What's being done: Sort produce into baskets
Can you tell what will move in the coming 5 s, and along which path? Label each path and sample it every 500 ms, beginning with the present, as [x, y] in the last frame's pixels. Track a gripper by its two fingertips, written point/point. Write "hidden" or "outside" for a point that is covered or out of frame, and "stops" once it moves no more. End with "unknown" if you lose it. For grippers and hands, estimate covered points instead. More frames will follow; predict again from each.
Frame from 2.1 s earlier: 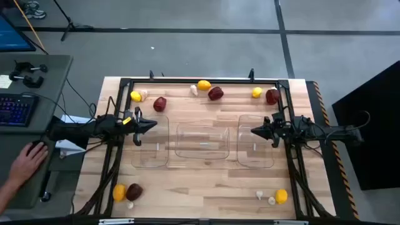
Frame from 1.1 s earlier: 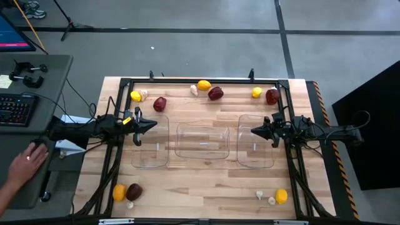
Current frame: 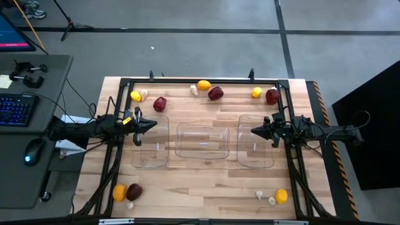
robot's right gripper: [251, 131]/[251, 131] [251, 131]/[251, 131] [251, 131]/[251, 131] [269, 104]/[269, 104] [267, 137]/[267, 136] [281, 170]/[283, 162] [280, 196]/[287, 187] [284, 204]/[292, 195] [278, 198]/[289, 192] [277, 195]/[287, 191] [277, 193]/[283, 190]

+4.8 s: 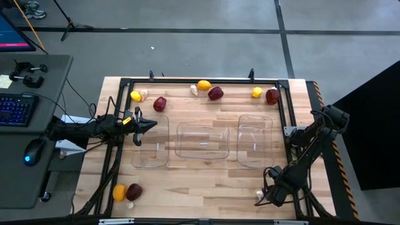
large yellow lemon: hidden hidden [274, 192] [267, 163] [261, 145] stops
robot's right gripper: [276, 193]/[285, 190] [280, 191]/[286, 188] [273, 198]/[277, 193] [265, 160]/[269, 155] [264, 144]/[269, 141] [257, 141]/[267, 137] [253, 94]/[265, 95] [252, 89]/[262, 93] [252, 90]/[261, 94] [251, 91]/[257, 92] [246, 91]/[252, 90]

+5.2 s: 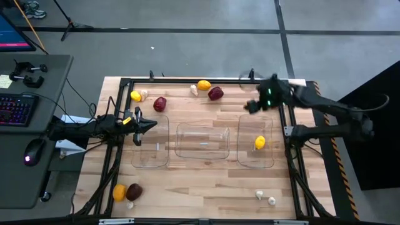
small yellow lemon: hidden [254, 138] [249, 144] [245, 148] stops
round red apple: hidden [273, 96] [273, 96] [273, 96] [273, 96] [273, 96] [273, 97] [273, 99] [270, 101] [255, 96] [220, 122]
robot's right gripper: [245, 109]/[251, 107] [250, 141]/[255, 137] [248, 141]/[253, 132] [242, 101]/[254, 98] [255, 90]/[267, 92] [263, 87]/[278, 91] [268, 92]/[281, 98] [267, 96]/[280, 100] [265, 103]/[278, 104] [244, 86]/[254, 87] [211, 123]/[216, 120]

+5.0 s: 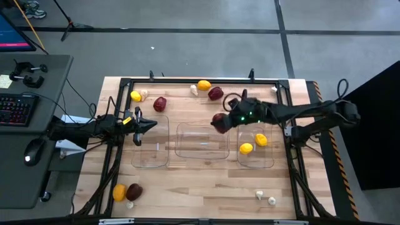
round red apple: [220, 122] [213, 133] [194, 142] [188, 148] stops
dark red apple: [216, 94] [216, 94] [216, 94] [216, 94] [216, 94] [216, 94] [216, 95] [215, 99] [210, 112] [204, 139] [205, 142]
robot's right gripper: [211, 123]/[216, 120] [203, 132]/[209, 131] [201, 114]/[203, 112] [196, 95]/[203, 91] [210, 87]/[223, 88] [213, 88]/[225, 94] [212, 93]/[222, 100] [211, 89]/[220, 93] [202, 122]/[207, 115] [199, 140]/[204, 129] [197, 137]/[204, 127]

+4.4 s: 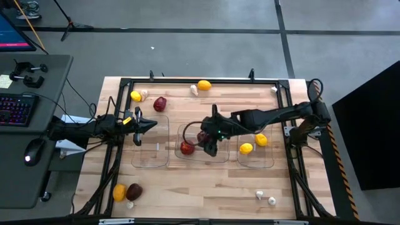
robot's left gripper: [157, 123]/[157, 123] [157, 123]/[157, 123] [157, 123]/[157, 123] [157, 123]/[157, 123] [150, 110]/[150, 110] [152, 95]/[152, 95] [170, 94]/[170, 94] [166, 91]/[171, 94] [157, 98]/[166, 100] [156, 104]/[165, 106] [162, 96]/[169, 98]
robot's right gripper: [200, 143]/[203, 131] [198, 137]/[204, 127] [197, 140]/[205, 130] [197, 122]/[205, 113] [223, 106]/[230, 94] [221, 109]/[226, 102] [215, 103]/[218, 96] [214, 101]/[218, 95] [214, 106]/[218, 99] stops

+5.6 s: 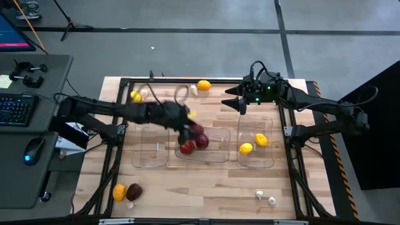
dark red apple: [196, 131] [205, 148] [209, 153] stops
robot's left gripper: [198, 126]/[200, 133] [208, 142]/[210, 149] [206, 138]/[208, 145] [162, 171]/[160, 180] [128, 188]/[132, 196] [129, 189]/[135, 195] [130, 188]/[136, 194] [130, 187]/[137, 196] [132, 184]/[140, 195] [131, 181]/[140, 192] [133, 189]/[137, 197]
robot's right gripper: [222, 101]/[225, 92] [223, 105]/[226, 95] [224, 108]/[223, 98] [222, 112]/[220, 102] [221, 116]/[219, 106] [221, 119]/[220, 109] [221, 123]/[221, 112] stops

